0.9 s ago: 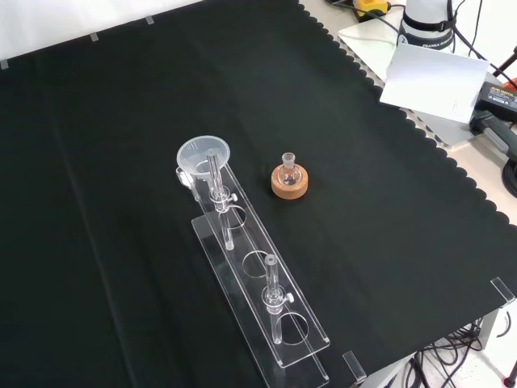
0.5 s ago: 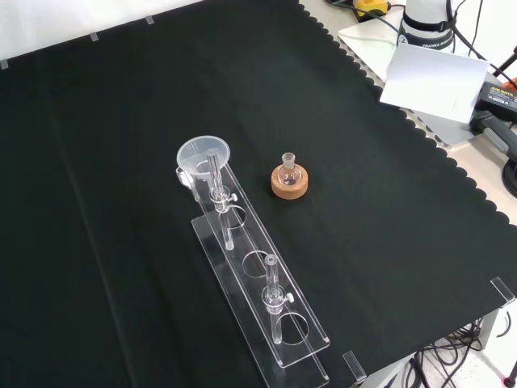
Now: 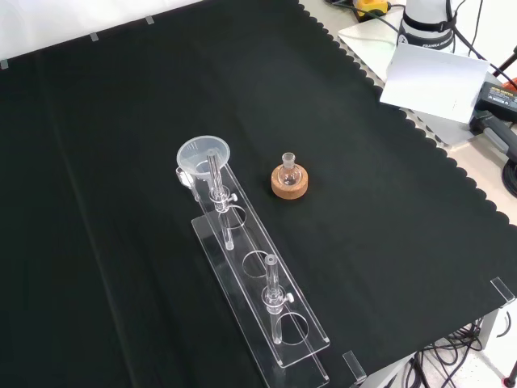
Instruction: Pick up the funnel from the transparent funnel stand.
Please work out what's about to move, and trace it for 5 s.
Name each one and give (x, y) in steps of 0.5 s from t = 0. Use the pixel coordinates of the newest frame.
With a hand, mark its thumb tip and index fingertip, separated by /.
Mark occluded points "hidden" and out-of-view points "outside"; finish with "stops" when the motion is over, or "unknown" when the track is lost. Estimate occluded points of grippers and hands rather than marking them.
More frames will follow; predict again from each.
white five-fingered robot hand: outside outside outside (219, 36)/(153, 28) (221, 100)/(151, 99) (226, 129)/(153, 136) (228, 137)/(158, 148) (230, 145)/(162, 160) (232, 154)/(167, 171) (232, 155)/(169, 175) (238, 151)/(174, 170)

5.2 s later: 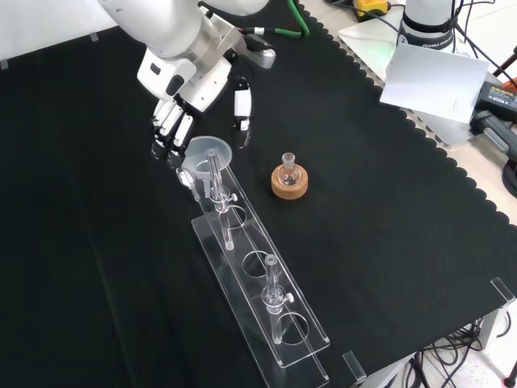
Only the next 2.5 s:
translucent plastic funnel: (206, 159) (206, 159) (206, 159) (206, 159) (206, 159) (208, 148)
white five-fingered robot hand: (242, 147)/(176, 167) (246, 150)/(181, 165) (247, 156)/(176, 168) (244, 161)/(172, 174) (243, 166)/(174, 179) (241, 161)/(180, 164)

